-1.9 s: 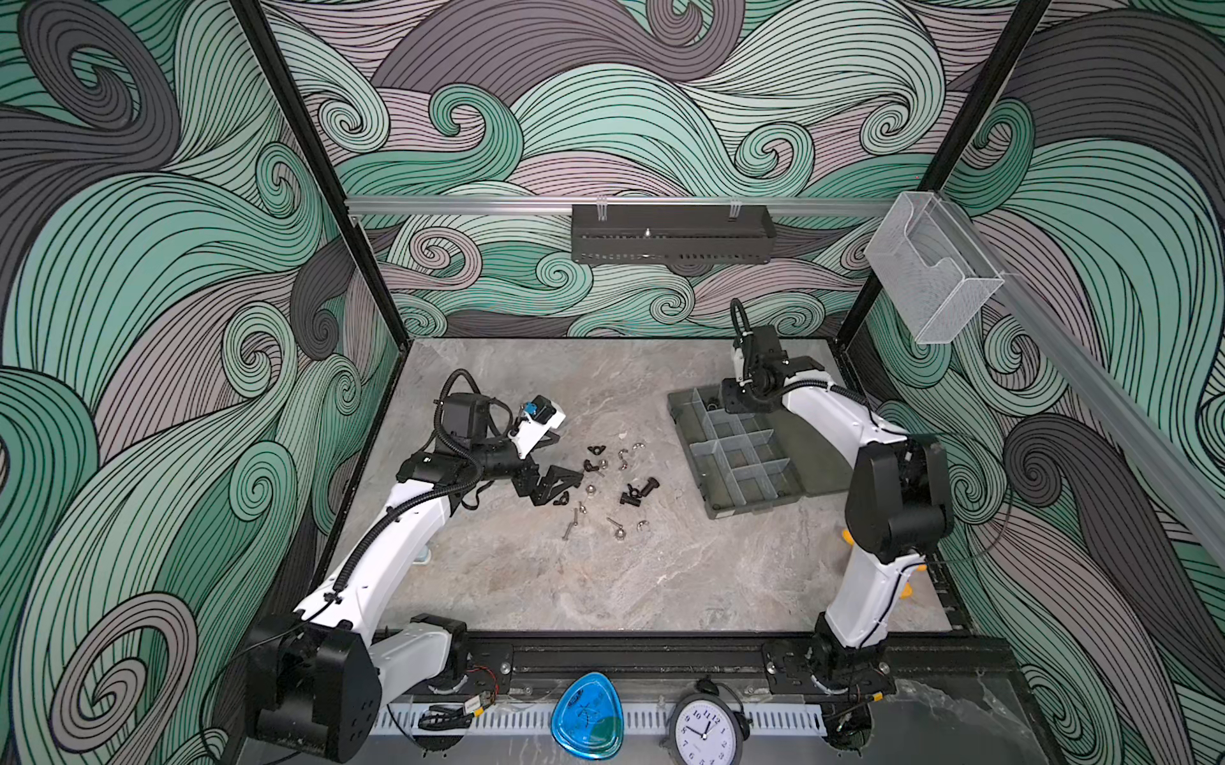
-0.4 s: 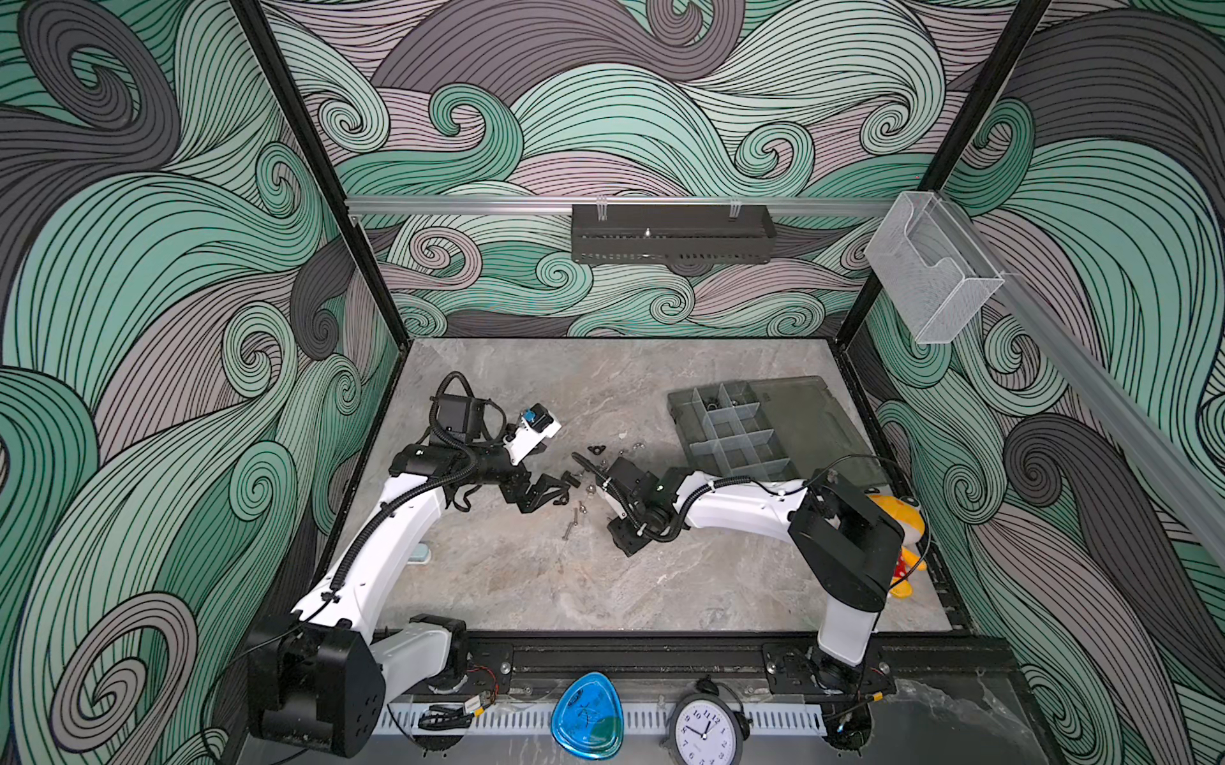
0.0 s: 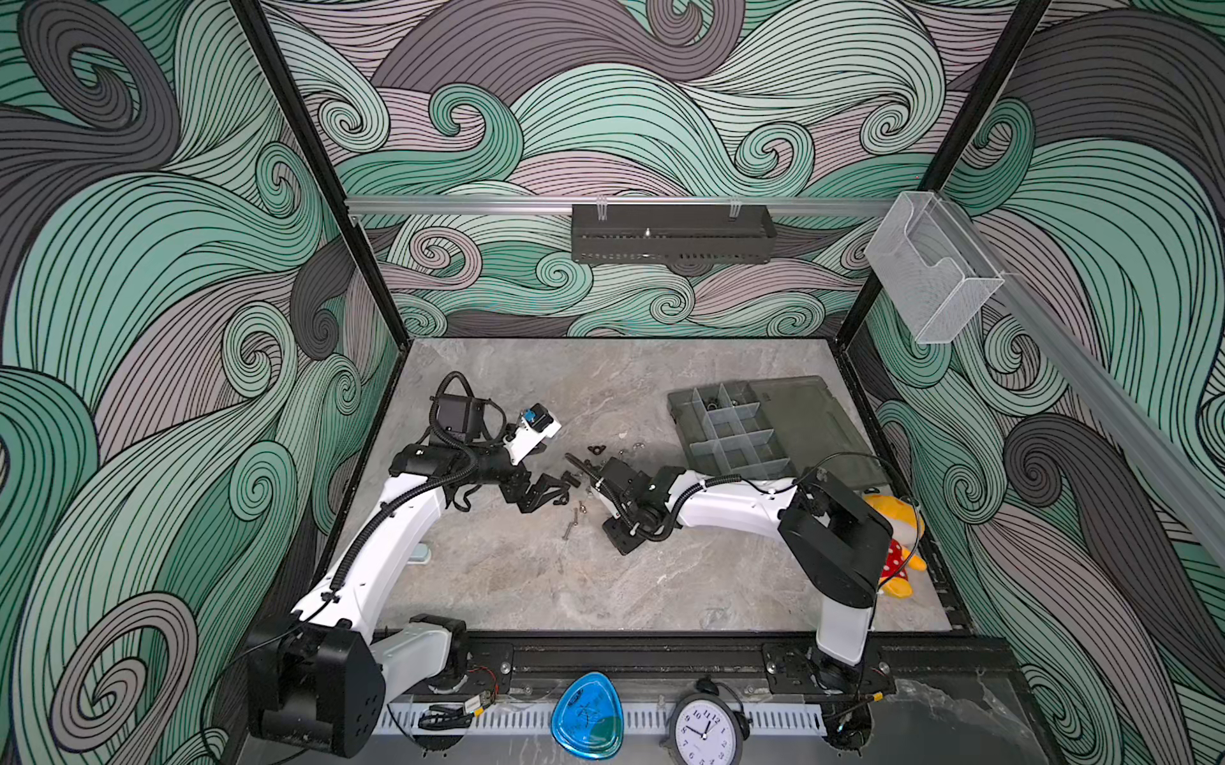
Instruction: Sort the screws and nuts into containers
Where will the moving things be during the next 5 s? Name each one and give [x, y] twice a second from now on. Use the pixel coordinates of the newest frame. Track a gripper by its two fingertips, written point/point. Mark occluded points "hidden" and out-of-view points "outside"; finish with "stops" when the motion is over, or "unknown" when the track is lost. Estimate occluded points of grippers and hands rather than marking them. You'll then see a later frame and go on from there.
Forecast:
robot's left gripper: [545, 449]/[568, 488] [546, 449]/[568, 487] [564, 446]/[585, 486] [571, 444]/[592, 484] [571, 443]/[592, 484] [560, 442]/[582, 482] [539, 435]/[567, 468] stops
robot's right gripper: [614, 542]/[628, 533] [623, 534]/[630, 529] [671, 430]/[678, 429] [729, 392]/[736, 393] [733, 393]/[745, 394] [681, 392]/[697, 389] [616, 451]/[630, 444] [599, 473]/[612, 465] [604, 475]/[616, 467] [598, 469]/[610, 462] [598, 464]/[606, 459]

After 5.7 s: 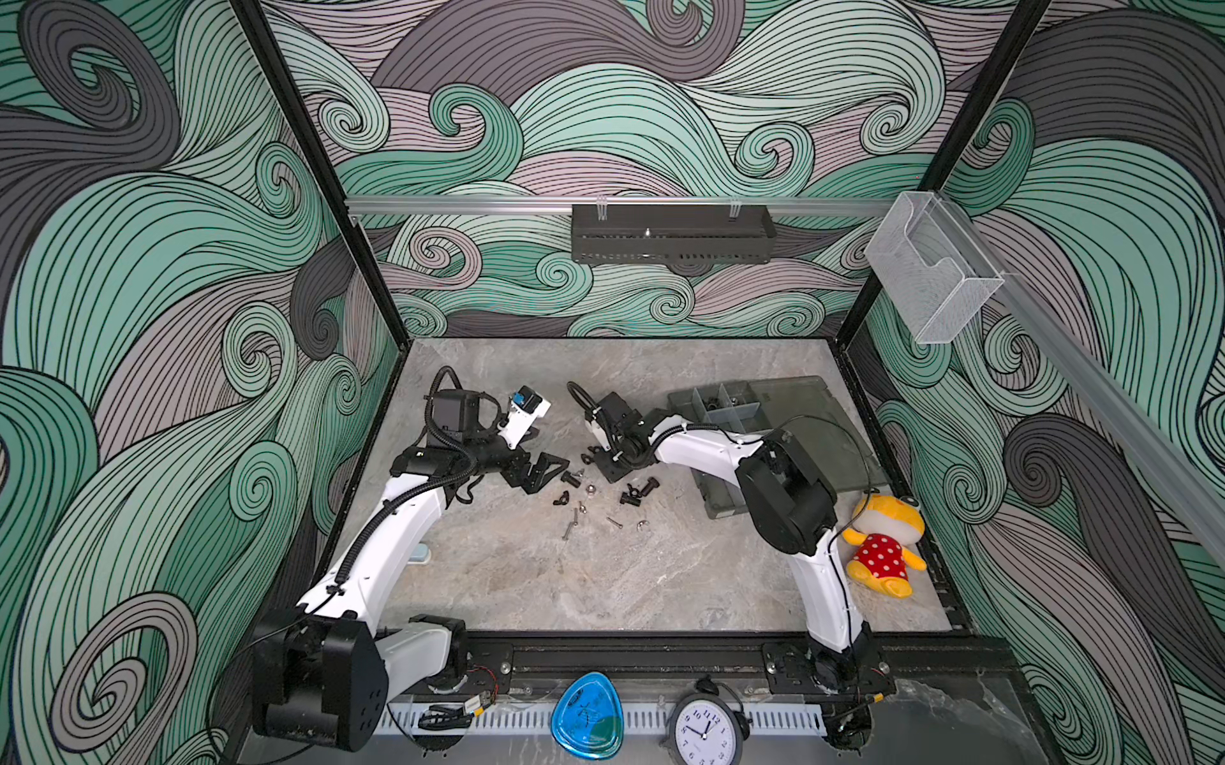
robot's left gripper: [537, 433]/[567, 463] [549, 431]/[575, 463] [574, 438]/[591, 478] [574, 437]/[591, 479] [551, 440]/[574, 478] [533, 435]/[561, 469] [530, 435]/[560, 467] [529, 434]/[559, 465] [529, 434]/[559, 464] [530, 431]/[560, 461] [566, 439]/[590, 475]
robot's right gripper: [608, 468]/[614, 464] [651, 419]/[657, 417] [729, 394]/[735, 394] [732, 395]/[743, 396] [674, 415]/[689, 412] [601, 501]/[617, 492] [586, 504]/[602, 494] [585, 499]/[599, 490] [590, 495]/[598, 489] [611, 471]/[618, 467] [681, 418]/[689, 418]

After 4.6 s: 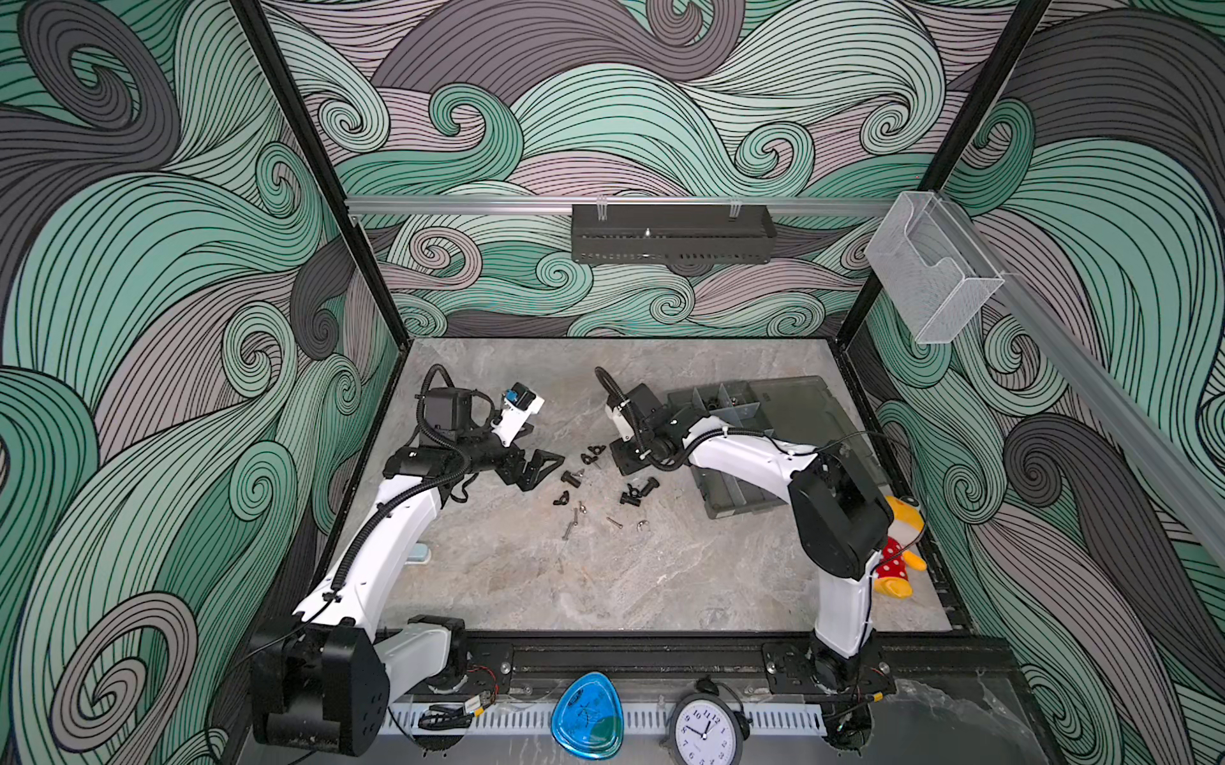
black wing nut: [595, 449] [595, 449] [595, 449] [595, 449] [595, 449] hidden hidden hidden hidden hidden [634, 444]
robot's left gripper: [532, 429]/[562, 459] [567, 440]/[590, 475] [570, 443]/[592, 479] [570, 442]/[592, 479] [553, 434]/[580, 468] [534, 423]/[566, 453] [533, 421]/[565, 450] [532, 419]/[564, 447] [532, 419]/[564, 447] [532, 419]/[564, 446] [543, 420]/[573, 449]
robot's right gripper: [617, 460]/[625, 456] [698, 412]/[706, 412] [736, 395]/[744, 397] [734, 396]/[747, 397] [650, 420]/[669, 415] [598, 458]/[615, 447] [598, 454]/[613, 439] [588, 450]/[598, 439] [589, 453]/[595, 445] [598, 452]/[602, 448] [628, 425]/[628, 424]

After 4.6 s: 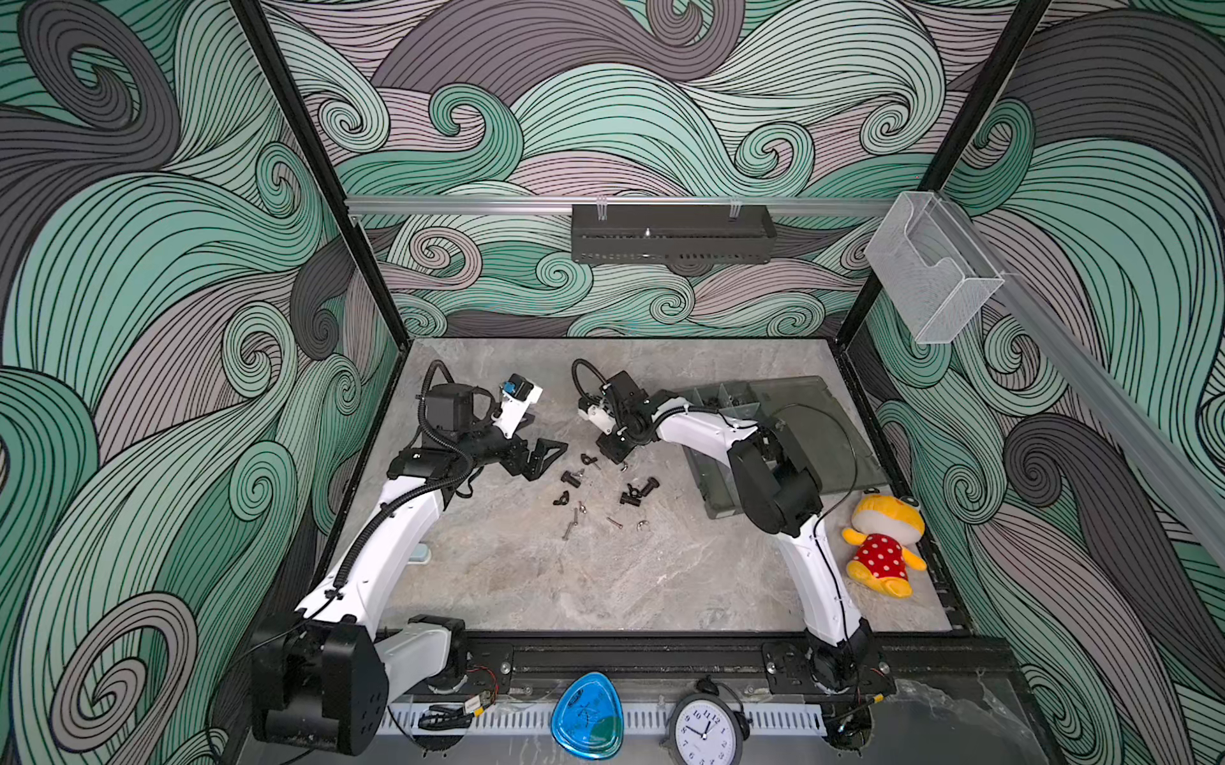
robot's left gripper: [533, 419]/[565, 446] [546, 421]/[575, 450] [553, 424]/[581, 455] [553, 424]/[581, 455] [553, 424]/[581, 455] [553, 424]/[581, 455] [553, 424]/[581, 456] [555, 425]/[583, 457] [580, 438]/[600, 478] [579, 440]/[599, 480] [553, 435]/[579, 471]
robot's right gripper: [604, 451]/[607, 448] [632, 415]/[633, 414] [626, 443]/[638, 436] [637, 462]/[648, 458] [633, 458]/[645, 455] [633, 453]/[644, 450] [640, 451]/[641, 451] [658, 429]/[660, 429] [721, 422]/[723, 422] [721, 423]/[728, 423] [646, 438]/[657, 434]

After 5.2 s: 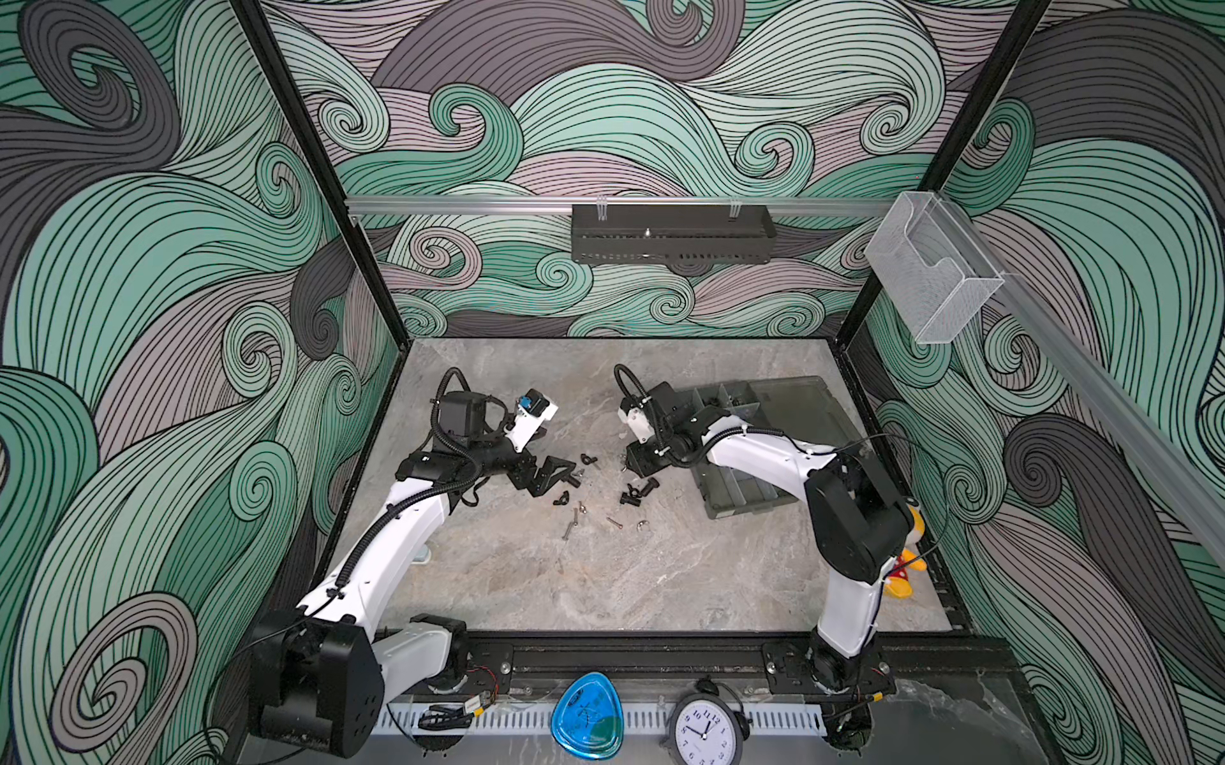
black wing nut: [634, 490] hidden hidden hidden hidden hidden [725, 428] hidden hidden hidden hidden
robot's left gripper: [546, 433]/[574, 466] [545, 433]/[574, 465] [545, 433]/[574, 465] [545, 433]/[574, 464] [551, 431]/[579, 462] [575, 438]/[598, 474] [575, 437]/[597, 475] [556, 430]/[581, 466] [547, 426]/[575, 459] stops
robot's right gripper: [627, 465]/[638, 460] [622, 484]/[632, 478] [628, 490]/[636, 485] [628, 483]/[630, 482] [651, 439]/[652, 439] [722, 408]/[724, 408] [723, 412]/[728, 412] [652, 420]/[665, 416] [586, 462]/[600, 454] [580, 461]/[594, 452] [584, 458]/[587, 456]

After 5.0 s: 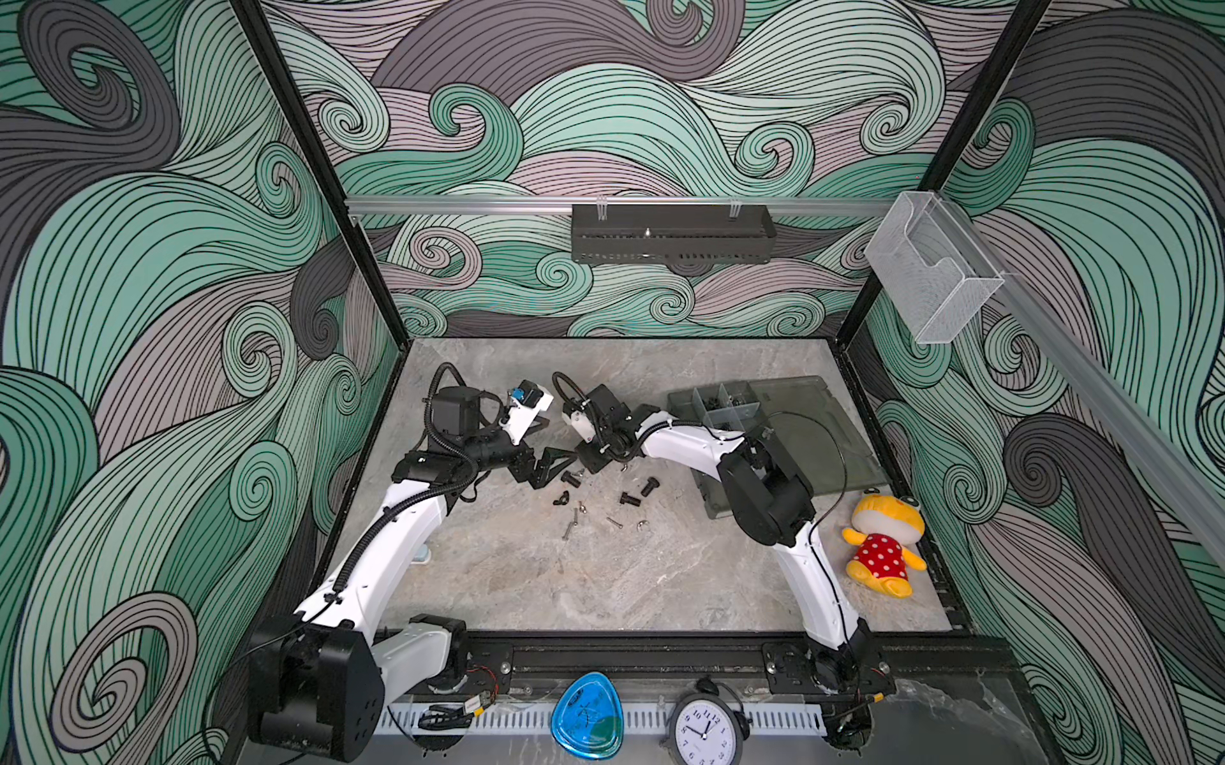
robot's left gripper: [548, 423]/[576, 455] [548, 423]/[576, 454] [562, 426]/[588, 460] [565, 430]/[589, 465] [562, 431]/[587, 466] [531, 421]/[567, 457] [503, 476]/[548, 484] [490, 499]/[533, 502] stops
robot's right gripper: [584, 458]/[587, 456] [597, 433]/[600, 432] [687, 396]/[689, 396] [729, 407]/[731, 407] [718, 420]/[731, 421] [618, 447]/[634, 443] [560, 493]/[577, 486] [554, 498]/[573, 493] [561, 496]/[578, 492] [557, 491]/[574, 487] [559, 503]/[574, 496]

